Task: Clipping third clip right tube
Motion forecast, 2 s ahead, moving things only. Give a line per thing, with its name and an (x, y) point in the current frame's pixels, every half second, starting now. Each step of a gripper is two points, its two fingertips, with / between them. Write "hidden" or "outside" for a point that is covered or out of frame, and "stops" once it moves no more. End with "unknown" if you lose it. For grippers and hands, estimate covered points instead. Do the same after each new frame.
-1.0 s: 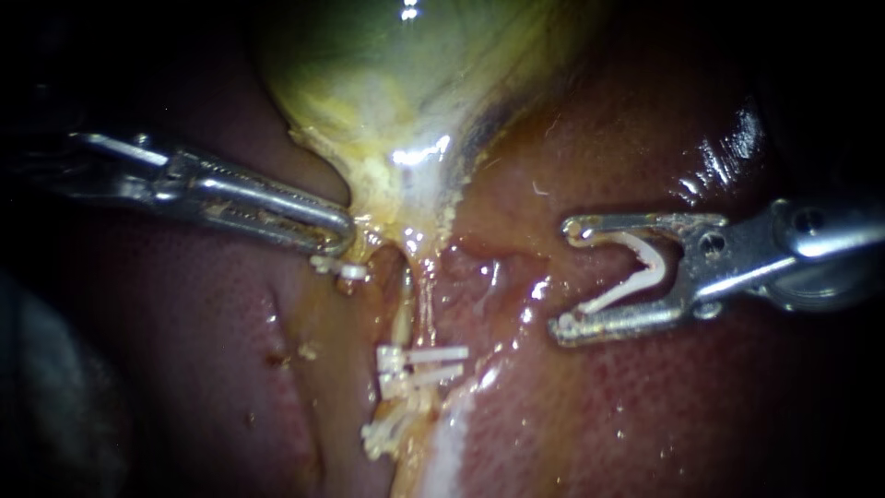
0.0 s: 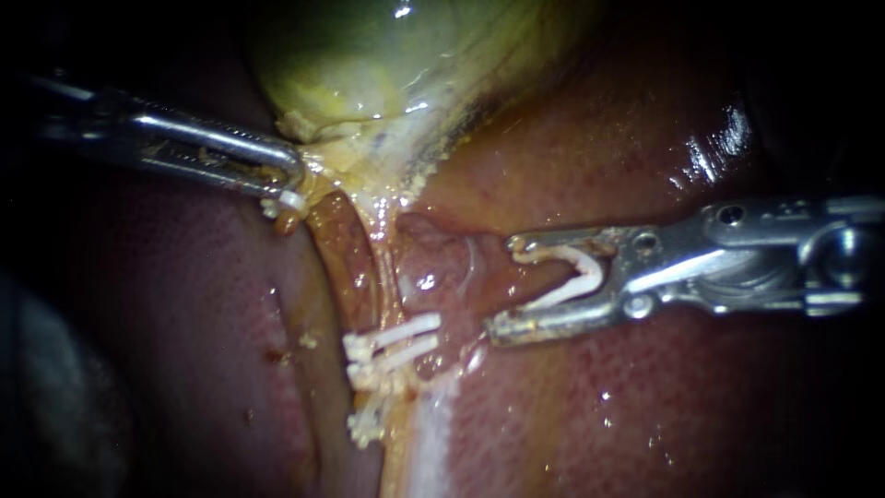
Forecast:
white surgical clip: (561, 282) (486, 257) (411, 231) (366, 216) hidden
right gripper: (507, 246)/(487, 331) (431, 229)/(409, 296) (355, 211)/(330, 260) (306, 199)/(285, 229) (301, 196)/(286, 214)

